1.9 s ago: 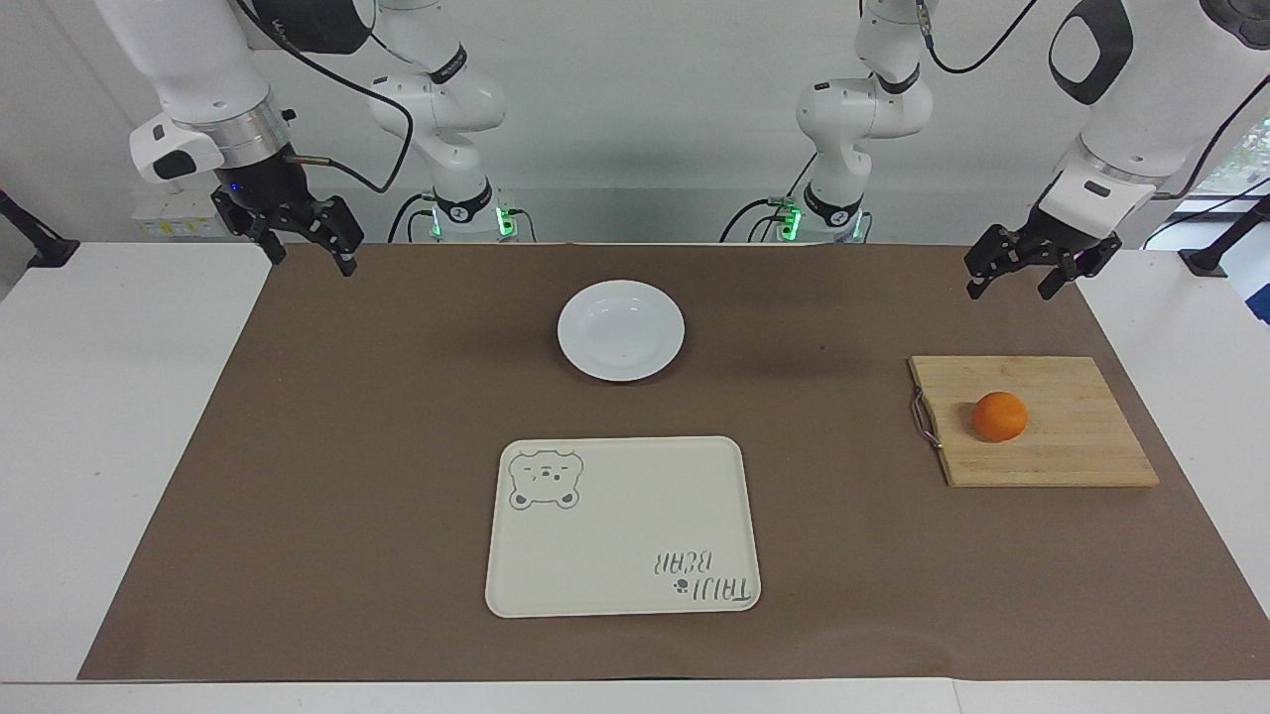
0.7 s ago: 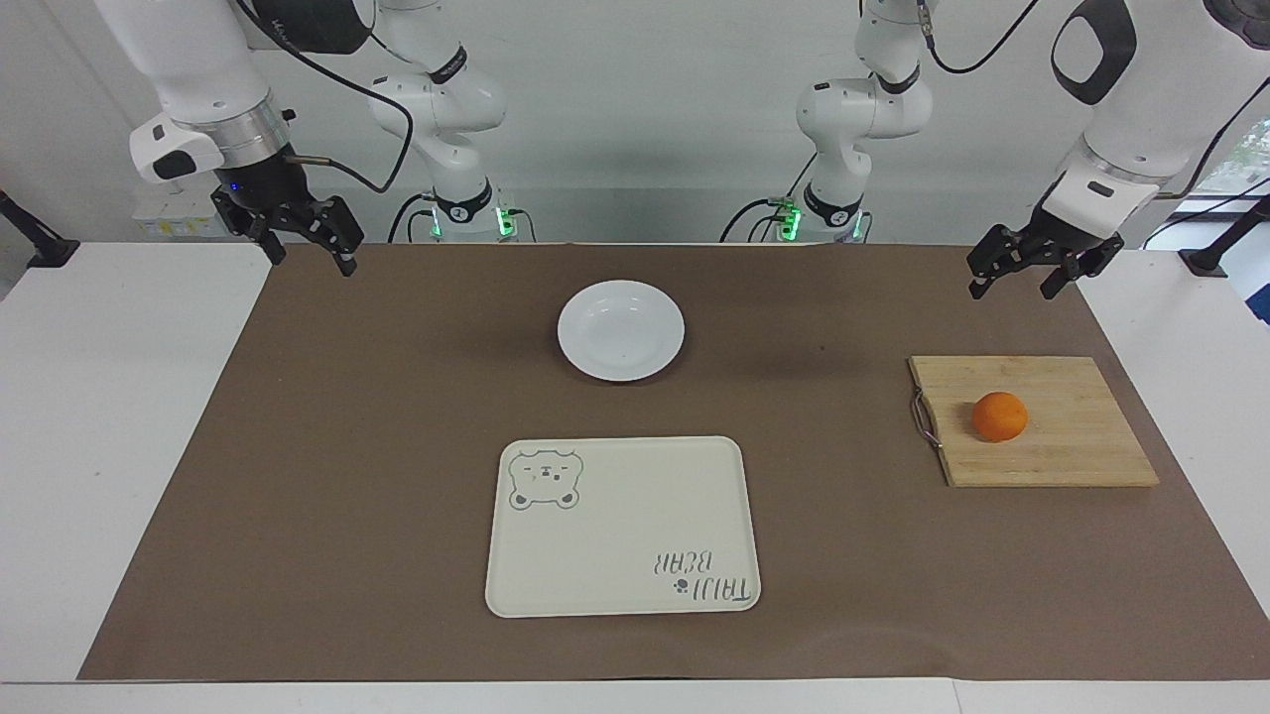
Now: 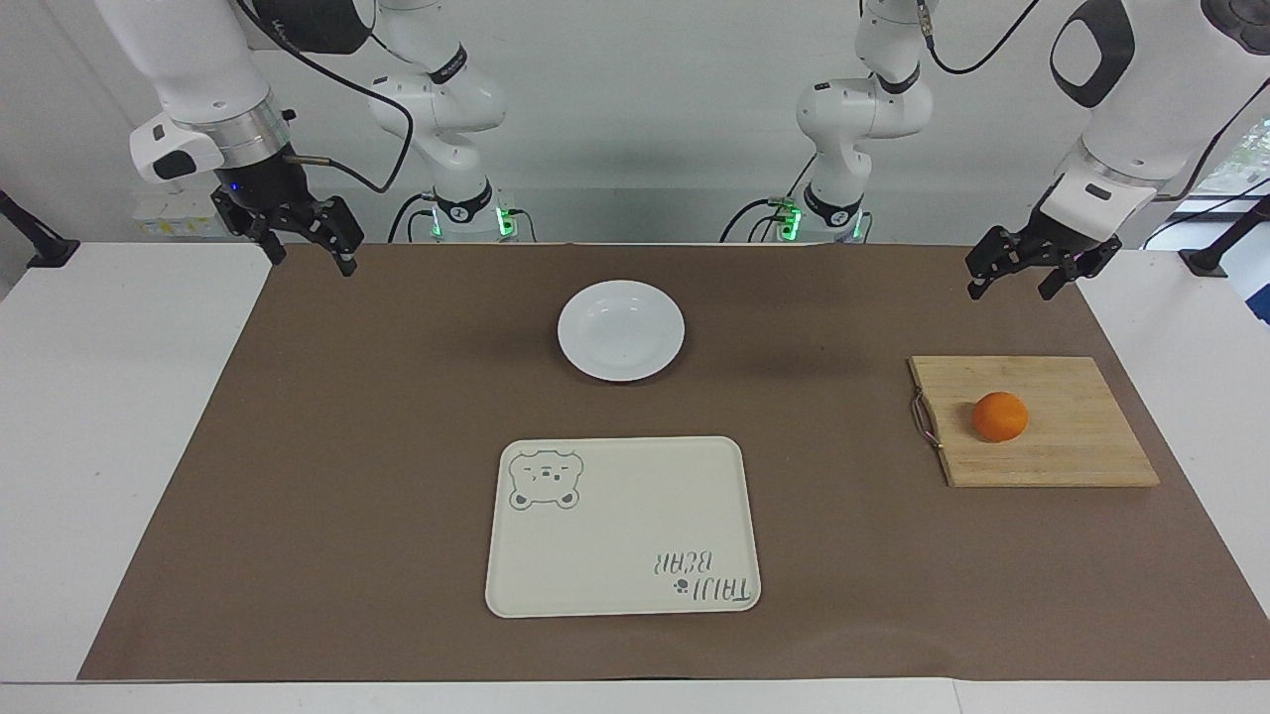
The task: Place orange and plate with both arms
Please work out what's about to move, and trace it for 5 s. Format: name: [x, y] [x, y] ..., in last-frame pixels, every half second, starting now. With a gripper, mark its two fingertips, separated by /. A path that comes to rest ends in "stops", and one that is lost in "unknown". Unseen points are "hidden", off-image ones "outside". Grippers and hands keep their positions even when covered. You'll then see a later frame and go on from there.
orange: [1000, 416] [1000, 416] [1000, 416] [1000, 416] [1000, 416] [1000, 416] [1000, 416] [1002, 416] [1021, 410] [1051, 380] [1056, 339]
robot's left gripper: [978, 293]/[1044, 293] [990, 298]/[1055, 299] [1021, 316]/[1085, 318] [1012, 350]/[1073, 351] [996, 387]/[1055, 391] [986, 411]/[1043, 416] [970, 420]/[1025, 425] [974, 422]/[1017, 426] [992, 418]/[1037, 422] [1021, 387]/[1070, 390] [1026, 342]/[1080, 343]

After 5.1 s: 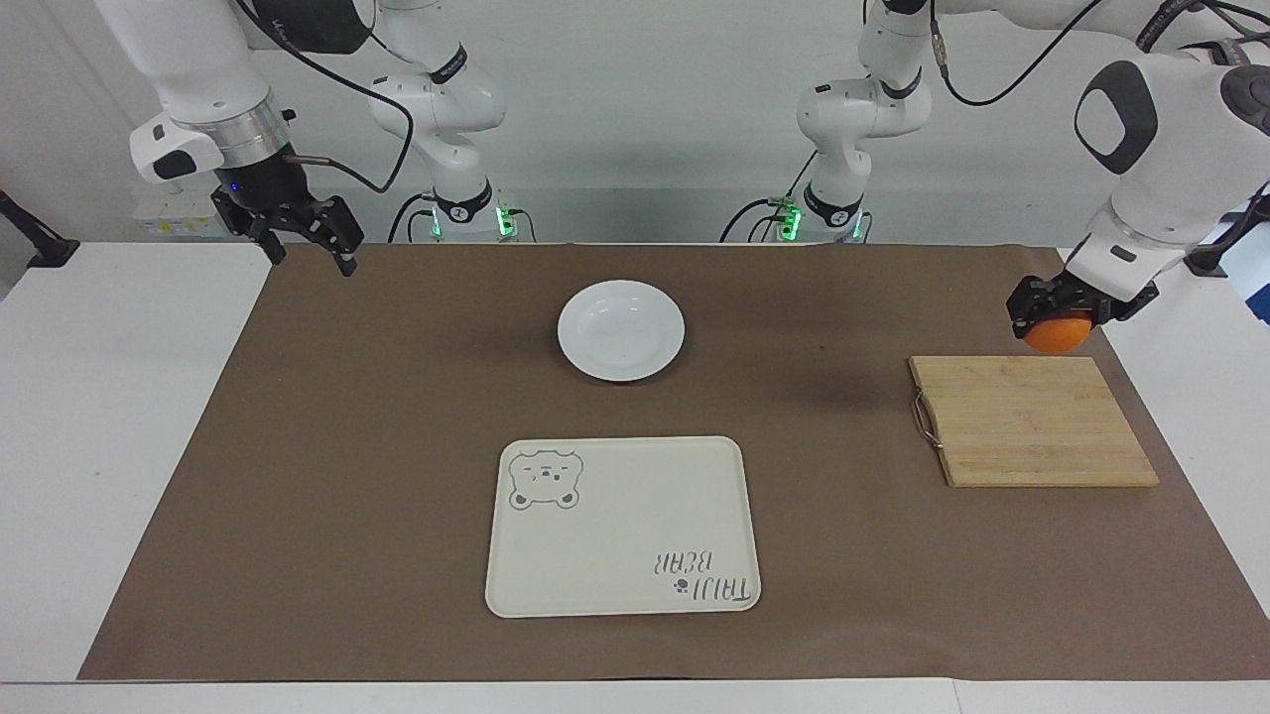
orange: [1056, 327] [1001, 316] [880, 309] [773, 311] [689, 311] [630, 324] [621, 338] stops
robot's left gripper: [1022, 332]/[1076, 332] [967, 323]/[1021, 321] [843, 314]/[894, 313] [739, 311]/[786, 319] [664, 312]/[704, 328] [608, 316]/[641, 335] [612, 322]/[658, 343] [677, 332]/[732, 348] [791, 352]/[851, 360] [907, 312]/[971, 314] [923, 288]/[988, 290]

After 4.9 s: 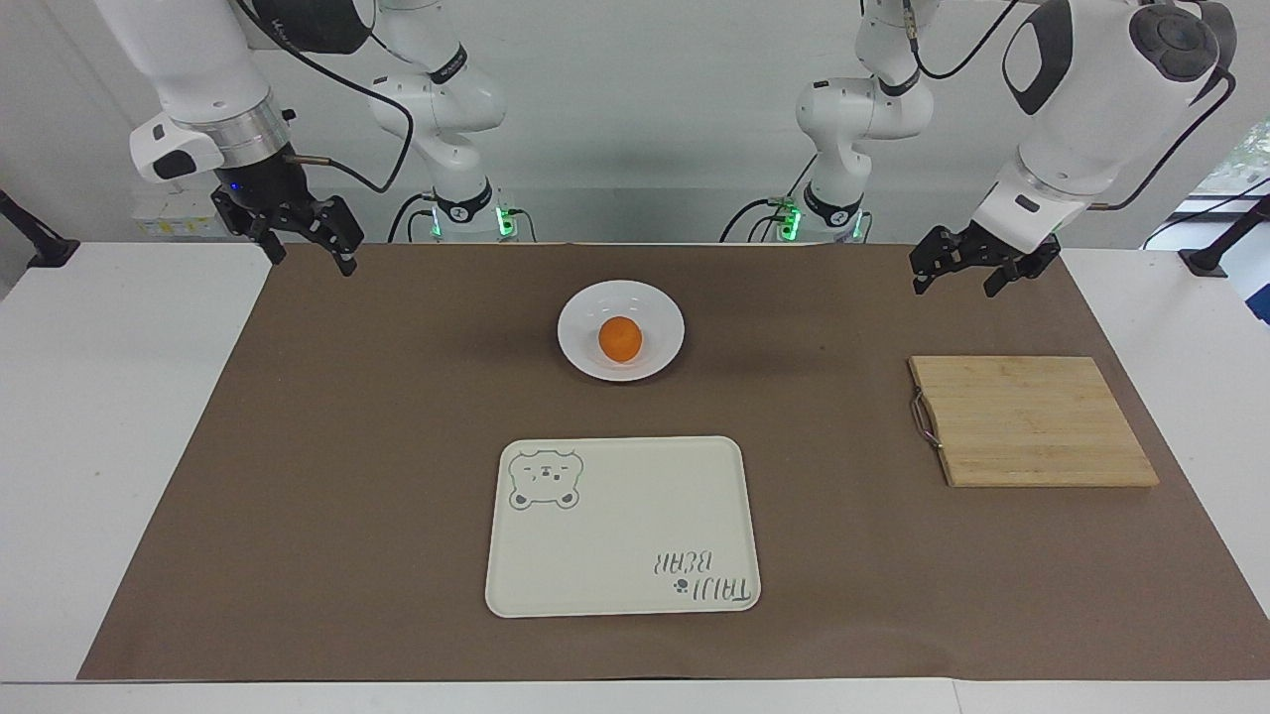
robot's right gripper: [281, 258]/[347, 269] [281, 258]/[347, 269] [281, 258]/[347, 269] [255, 266]/[320, 279] [225, 271]/[296, 277] [252, 301]/[320, 305] [305, 365]/[365, 361] [391, 367]/[442, 346] [479, 361]/[516, 329] [534, 351]/[564, 320] [557, 338]/[583, 309]

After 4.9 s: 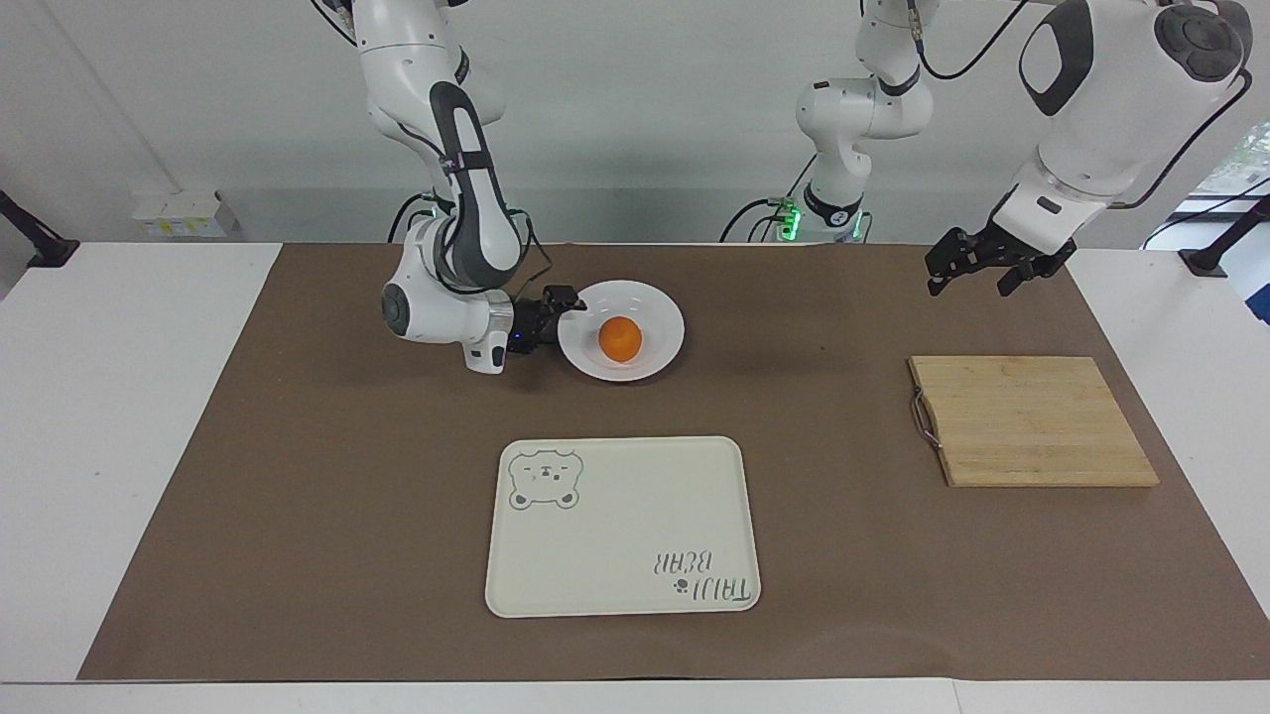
orange: [621, 339] [628, 335] [627, 340] [634, 353] [648, 405] [641, 463] [631, 503] [622, 535] stops
white plate: [621, 329] [624, 328] [625, 329] [635, 338] [647, 388] [642, 440] [638, 478] [633, 510] stops
robot's right gripper: [554, 338]/[582, 308] [575, 329]/[585, 322] [575, 328]/[577, 326] [587, 325]/[589, 324] [600, 366]/[603, 366] [599, 407]/[602, 407] [596, 441]/[599, 442] [594, 466]/[596, 467] [596, 469]/[604, 475] [559, 447]/[586, 466] [513, 428]/[547, 440]

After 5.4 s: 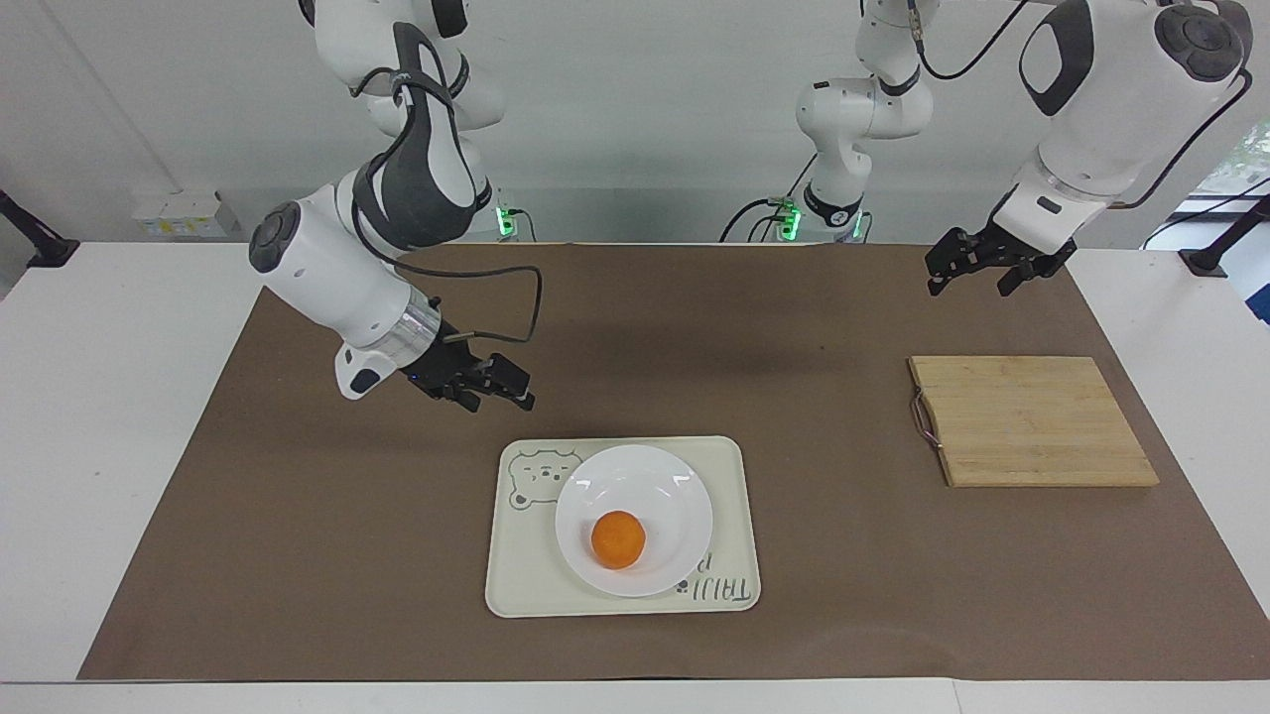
robot's right gripper: [474, 405]/[525, 403] [414, 399]/[478, 389] [394, 338]/[463, 328] [379, 269]/[452, 261] [346, 270]/[419, 262] [302, 270]/[374, 266] stops

